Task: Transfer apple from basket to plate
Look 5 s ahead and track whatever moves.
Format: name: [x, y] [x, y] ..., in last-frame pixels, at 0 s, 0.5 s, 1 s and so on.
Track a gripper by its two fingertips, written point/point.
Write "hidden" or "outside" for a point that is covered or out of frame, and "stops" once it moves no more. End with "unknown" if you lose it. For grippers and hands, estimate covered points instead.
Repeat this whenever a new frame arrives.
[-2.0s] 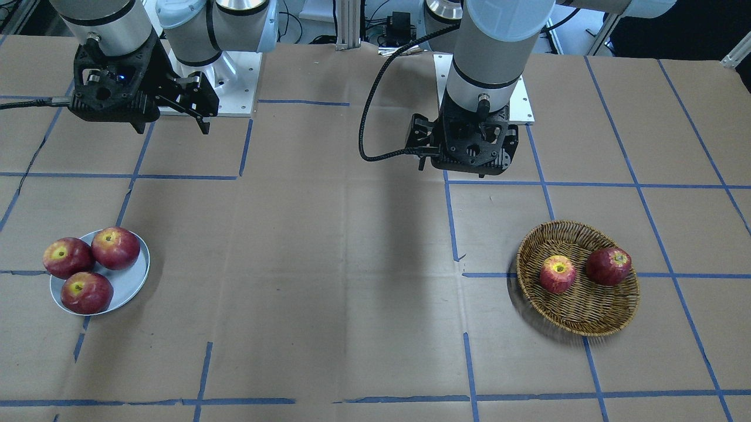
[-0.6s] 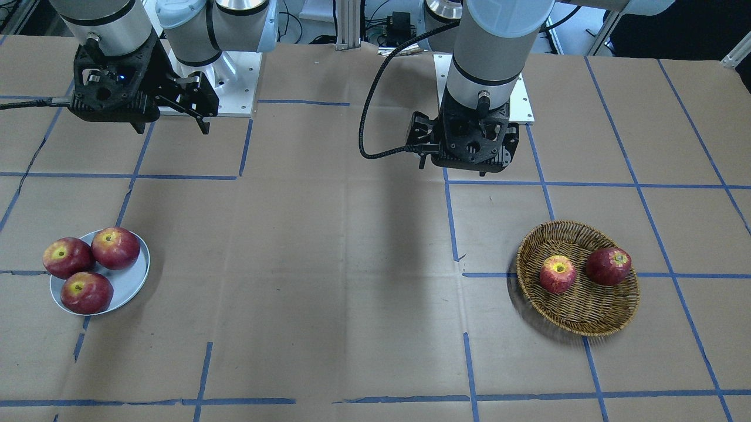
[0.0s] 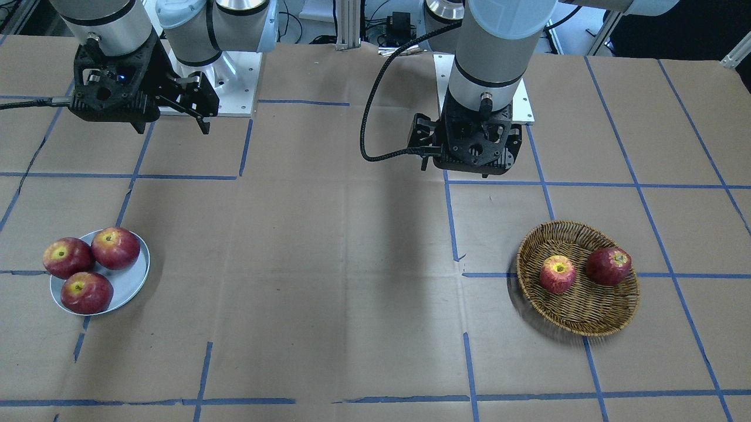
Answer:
robot's left gripper: [481, 173]/[426, 167] [492, 174]/[437, 169] [521, 199]/[469, 194] [578, 247]/[530, 234] [583, 276]/[539, 262] [574, 280]/[533, 266] [567, 281]/[527, 267] [565, 284]/[531, 273] [568, 286]/[543, 278] [537, 274]/[511, 268] [433, 261]/[407, 257]

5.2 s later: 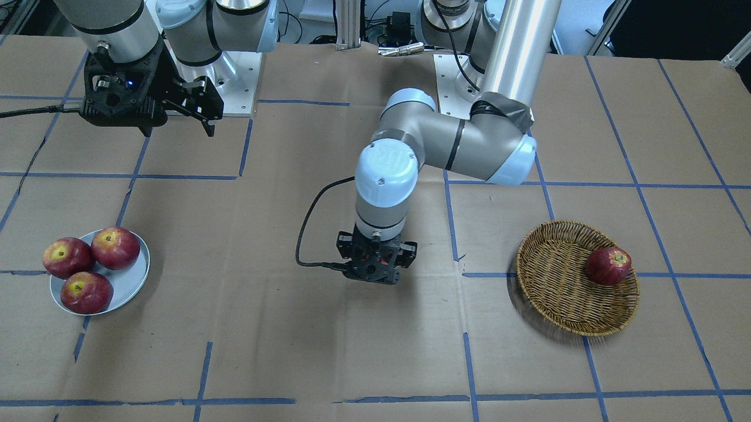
robot's left gripper: [389, 268]/[364, 264] [354, 279]/[330, 274] [353, 280]/[329, 276] [361, 280]/[320, 272] [375, 262]/[329, 255] [450, 204]/[395, 196] [504, 166]/[447, 162] [525, 168]/[469, 167] stops
robot's right gripper: [210, 133]/[152, 133] [210, 133]/[153, 133] [210, 133]/[153, 133] [210, 133]/[153, 134] [210, 133]/[153, 134] [210, 134]/[152, 134] [210, 142]/[152, 142] [267, 167]/[210, 166] [345, 213]/[293, 211] [369, 246]/[323, 245] [367, 269]/[323, 269]

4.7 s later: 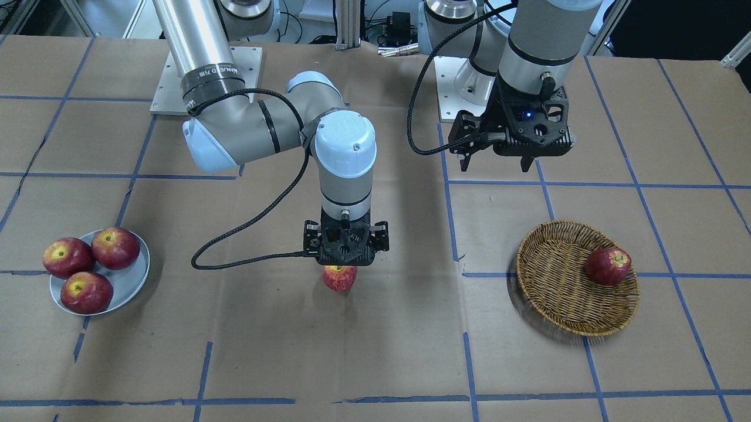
small red-yellow apple: [339, 272] [339, 272] [339, 272] [319, 261] [298, 251] [198, 241] [76, 231] [75, 242] [74, 249] stops
robot's right gripper: [369, 256]/[324, 255] [366, 271]/[322, 272] [364, 273]/[322, 275] [357, 274]/[327, 275] [337, 257]/[309, 258] [215, 238]/[182, 240] [103, 229]/[70, 234] [94, 239]/[64, 245] [97, 250]/[67, 255] [98, 253]/[67, 258] [87, 251]/[33, 260]

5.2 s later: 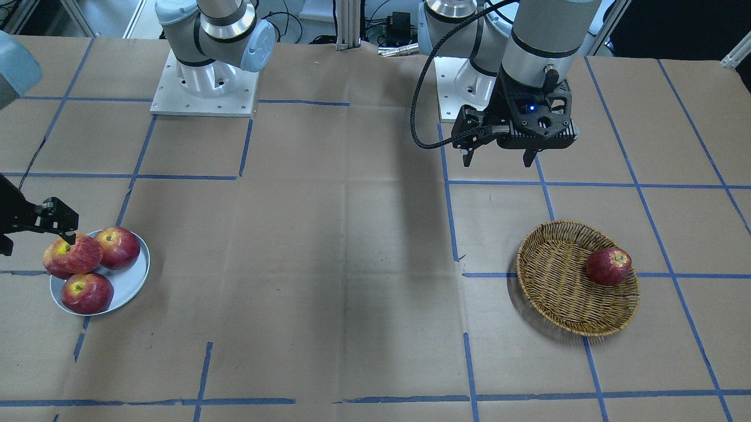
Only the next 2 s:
robot's right gripper: [73, 243]/[15, 252] [91, 192]/[27, 201] [180, 142]/[119, 142] [220, 135]/[160, 136] [218, 139]/[159, 137]

